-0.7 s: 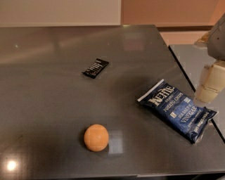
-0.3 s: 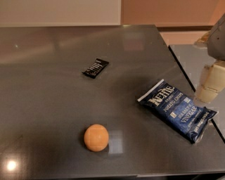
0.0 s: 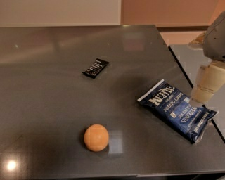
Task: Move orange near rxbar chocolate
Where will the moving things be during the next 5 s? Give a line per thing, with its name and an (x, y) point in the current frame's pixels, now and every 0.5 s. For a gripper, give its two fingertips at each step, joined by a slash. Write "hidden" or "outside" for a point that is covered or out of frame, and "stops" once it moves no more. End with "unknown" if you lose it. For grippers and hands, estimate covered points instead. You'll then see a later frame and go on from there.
orange: (96, 138) (96, 138) (96, 138) (96, 138) (96, 138) (96, 138) (96, 138) (96, 138) (99, 130) (104, 115) (105, 98)
robot gripper: (188, 45)/(193, 105) (164, 52)/(174, 110) (141, 61)/(155, 121) (122, 74)/(140, 138) (104, 86)/(124, 154) (93, 98)/(116, 164) (87, 108)/(108, 168) (85, 121)/(99, 162) (89, 119)/(97, 146) (95, 105)/(100, 128) (97, 89)/(100, 109)

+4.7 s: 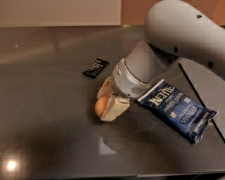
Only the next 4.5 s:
orange: (107, 108) (104, 94) (102, 80) (98, 70) (95, 69) (99, 67) (104, 67) (107, 68) stops
robot gripper: (97, 98)/(102, 120) (97, 85)/(100, 104) (96, 73)/(98, 89) (93, 63)/(94, 77) (91, 63)/(91, 76) (94, 61)/(95, 75) (99, 60)/(99, 74) (103, 61)/(103, 75) stops

